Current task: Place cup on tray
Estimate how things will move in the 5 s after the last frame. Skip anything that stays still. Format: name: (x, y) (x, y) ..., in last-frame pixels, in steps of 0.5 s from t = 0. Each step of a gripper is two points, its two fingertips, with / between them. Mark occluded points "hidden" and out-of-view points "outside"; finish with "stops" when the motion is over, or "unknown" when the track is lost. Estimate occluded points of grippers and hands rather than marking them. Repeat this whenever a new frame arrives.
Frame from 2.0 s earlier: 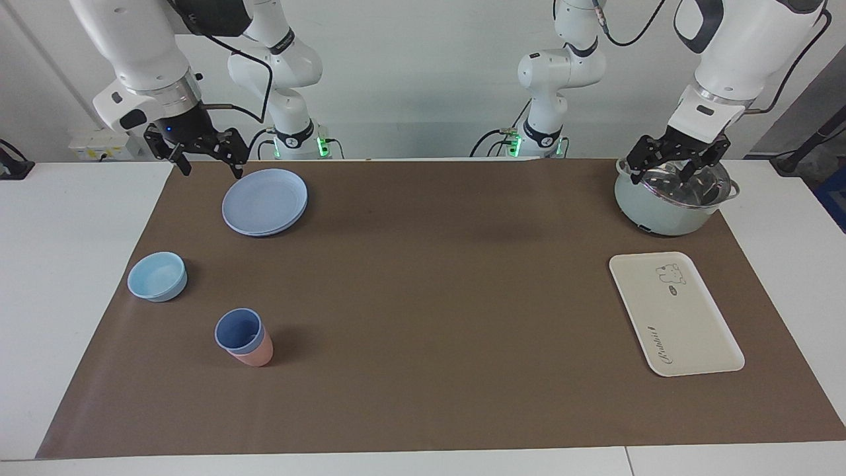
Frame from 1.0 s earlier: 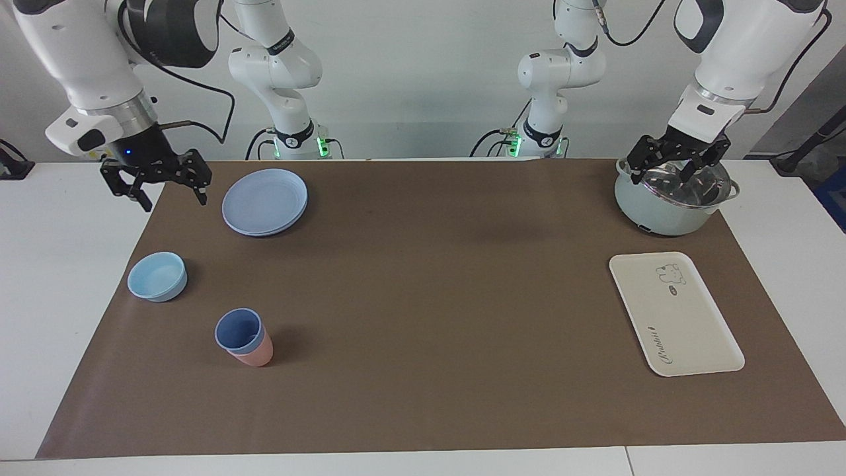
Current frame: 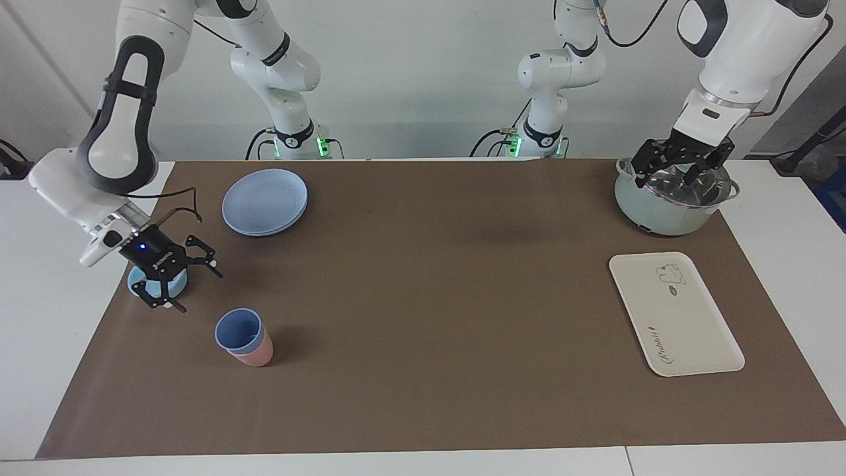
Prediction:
blue cup: (243, 336) (243, 336) (243, 336) (244, 335) (248, 334) (244, 337) (239, 339) (264, 318) (338, 269) (386, 243) (398, 237)
pink cup: (247, 342) (247, 342) (247, 342) (248, 342) (251, 342) (248, 344) (245, 346) (268, 326) (334, 280) (376, 255) (385, 249)
robot's left gripper: (641, 184)/(686, 182) (640, 186)/(685, 183) (635, 185)/(680, 183) (634, 185)/(679, 183) (626, 185)/(672, 184) (617, 190)/(662, 189) (611, 195)/(656, 194) (607, 200)/(652, 200) (561, 219)/(594, 227) (475, 251)/(499, 262) (433, 240)/(457, 252)
robot's right gripper: (186, 310)/(220, 279) (221, 334)/(250, 301) (225, 344)/(256, 312) (233, 351)/(265, 318) (235, 357)/(268, 325) (235, 360)/(269, 329) (232, 364)/(262, 337) (244, 349)/(277, 320) (332, 295)/(355, 265) (379, 264)/(397, 237) (383, 262)/(399, 236)

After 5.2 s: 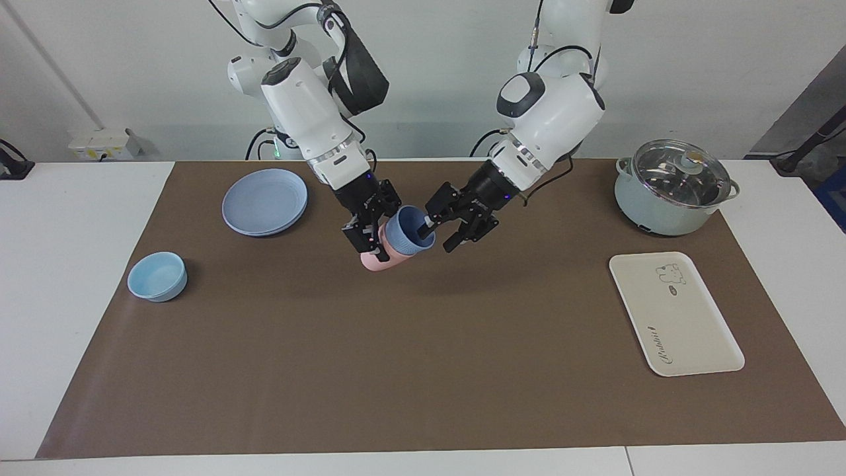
blue cup: (402, 235) (399, 235) (401, 232) (488, 246) (616, 271) (694, 288) (700, 305) (700, 317) stops
pink cup: (389, 247) (386, 247) (386, 247) (363, 254) (314, 272) (254, 303) (248, 313) (255, 314) stops
robot's left gripper: (422, 236)/(446, 248) (411, 237)/(418, 240) (417, 238)/(420, 240) (472, 235)/(475, 236) (641, 270)/(643, 270) (729, 284)/(731, 283) (714, 304)/(716, 304) (719, 310)/(730, 307) (705, 288)/(736, 283) (650, 242)/(692, 239) (644, 196)/(690, 192)
robot's right gripper: (386, 261)/(402, 235) (383, 261)/(399, 235) (384, 260)/(399, 234) (382, 260)/(398, 235) (300, 287)/(333, 260) (236, 328)/(270, 300) (237, 332)/(264, 304) (246, 330)/(273, 304) (239, 330)/(272, 300) (216, 315)/(254, 284) (200, 283)/(240, 251)

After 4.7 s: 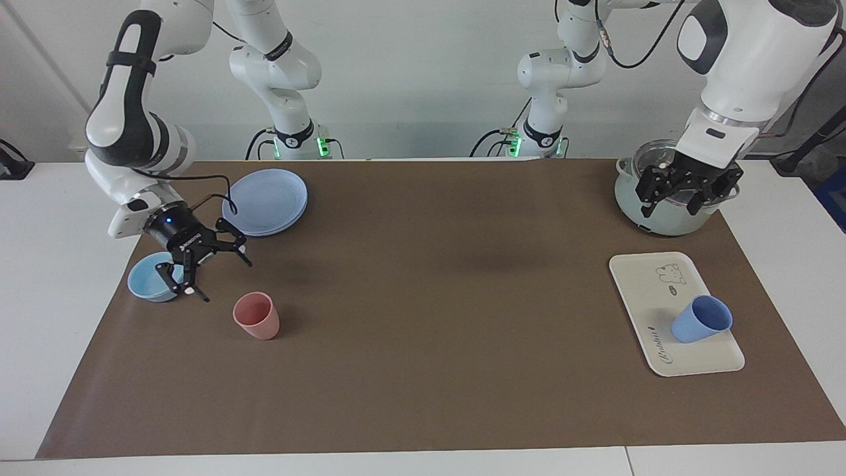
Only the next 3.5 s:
robot's left gripper: (648, 215)/(690, 213) (644, 196)/(692, 192) (640, 198)/(684, 196) (631, 197)/(673, 195) (637, 196)/(680, 193) (639, 196)/(683, 193) (635, 197)/(679, 194) (640, 186)/(685, 183)
robot's right gripper: (212, 301)/(251, 268) (198, 278)/(240, 248) (211, 271)/(258, 253) (200, 220)/(251, 215) (178, 157)/(226, 158) (169, 156)/(219, 156) (172, 165)/(222, 165) (177, 164)/(226, 164)

